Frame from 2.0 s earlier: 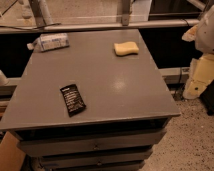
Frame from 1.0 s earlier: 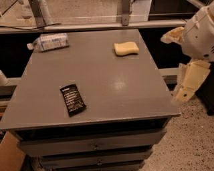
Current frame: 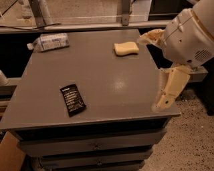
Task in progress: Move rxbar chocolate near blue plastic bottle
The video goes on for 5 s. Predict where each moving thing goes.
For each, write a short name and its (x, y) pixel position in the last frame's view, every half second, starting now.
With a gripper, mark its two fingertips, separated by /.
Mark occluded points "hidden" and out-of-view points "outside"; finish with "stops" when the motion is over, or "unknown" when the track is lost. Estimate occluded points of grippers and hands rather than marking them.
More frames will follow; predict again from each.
robot gripper: (138, 41)/(154, 109) (121, 47)/(132, 111) (103, 53)/(109, 113) (87, 60)/(89, 115) (74, 66)/(72, 119) (71, 70)/(68, 121) (73, 74)/(69, 124) (69, 84)/(67, 122) (66, 90)/(65, 118) (65, 92)/(64, 109) (65, 92)/(64, 108)

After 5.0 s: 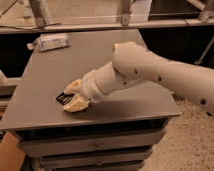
black rxbar chocolate bar: (73, 102) (79, 95) (86, 96) stops
robot gripper: (65, 92)/(64, 108) (71, 90)/(72, 93) (80, 73)/(80, 77) (80, 73)/(80, 77) (81, 74)/(81, 78) (82, 65)/(80, 88) (83, 56)/(79, 99) (87, 60)/(81, 107) (87, 69)/(82, 110) (87, 77)/(82, 112) (84, 83)/(82, 110)

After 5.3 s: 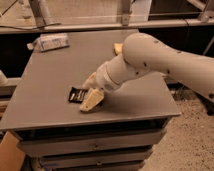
black rxbar chocolate bar: (85, 97) (84, 100) (86, 86) (89, 72) (86, 71) (83, 66) (77, 61) (72, 56) (72, 53) (71, 51) (71, 50)
robot gripper: (83, 87)/(81, 109) (82, 91)/(81, 107) (84, 78)/(83, 92) (87, 63)/(85, 78) (85, 62)/(83, 77) (81, 59)/(79, 71) (76, 54)/(74, 65) (72, 51)/(70, 60) (71, 47)/(69, 56) (70, 45)/(68, 54) (70, 45)/(68, 54)

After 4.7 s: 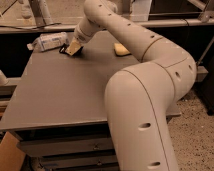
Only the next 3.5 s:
robot gripper: (70, 45)/(68, 54) (70, 45)/(68, 54) (70, 45)/(68, 54) (71, 43)/(68, 54) (72, 40)/(68, 55) (78, 33)/(70, 57) (86, 30)/(73, 55) (93, 25)/(78, 55)

